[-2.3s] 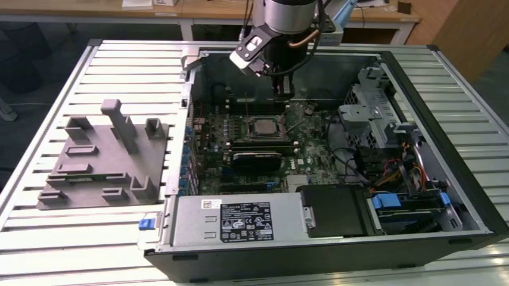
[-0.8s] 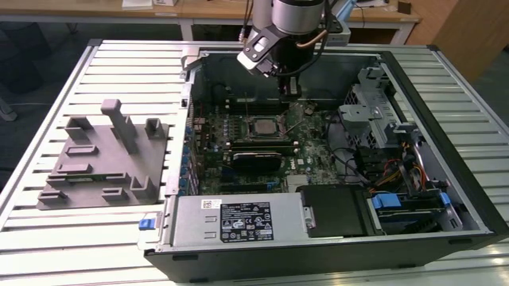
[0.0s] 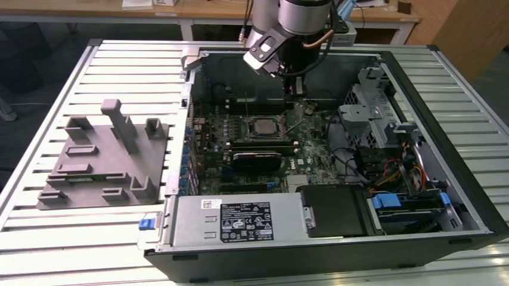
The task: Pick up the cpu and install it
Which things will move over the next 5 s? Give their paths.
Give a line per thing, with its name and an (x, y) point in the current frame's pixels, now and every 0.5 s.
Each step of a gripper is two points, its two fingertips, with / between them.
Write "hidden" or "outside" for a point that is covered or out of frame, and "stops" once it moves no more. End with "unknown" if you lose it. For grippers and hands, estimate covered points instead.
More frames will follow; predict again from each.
gripper: (287, 112)/(287, 111) (289, 112)/(289, 111) (291, 112)/(291, 111) (292, 112)/(292, 112) (294, 113)/(293, 112) (296, 113)/(296, 113) (299, 113)/(299, 113) (301, 113)/(301, 113) (303, 113)/(303, 113) stops

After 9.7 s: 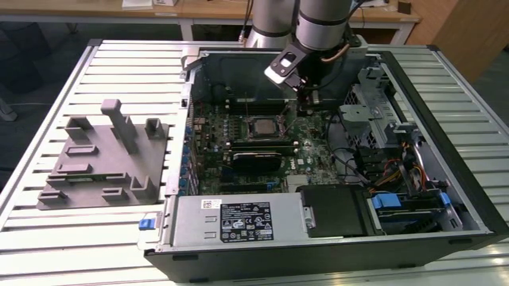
gripper: (300, 118)/(300, 118) (298, 118)/(298, 118) (297, 118)/(297, 118) (295, 118)/(295, 118) (294, 118)/(294, 118) (293, 118)/(293, 118) (291, 118)/(291, 118) (290, 118)/(290, 118) stops

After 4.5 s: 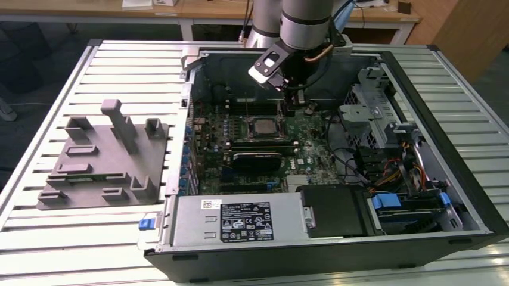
metal CPU socket lever: (282, 122) (282, 122) (281, 122) (279, 123) (278, 123) (276, 124) (274, 125) (272, 127) stops
gripper: (288, 118)/(288, 118) (287, 118)/(287, 118) (284, 119)/(284, 118) (282, 119)/(282, 118) (279, 120)/(279, 120) (276, 121)/(275, 121) (267, 122)/(267, 122) (262, 124)/(262, 124) (261, 127)/(261, 126) stops

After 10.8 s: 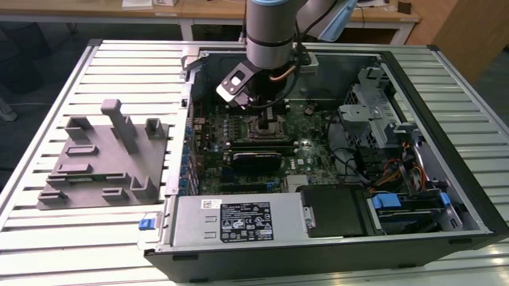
gripper: (262, 131)/(262, 131) (264, 131)/(264, 130) (264, 130)/(264, 130) (265, 130)/(265, 130) (265, 129)/(265, 129) (265, 128)/(265, 127) (265, 127)/(265, 126) (265, 125)/(265, 124) (266, 121)/(266, 121) (266, 117)/(266, 117) (266, 116)/(266, 116)

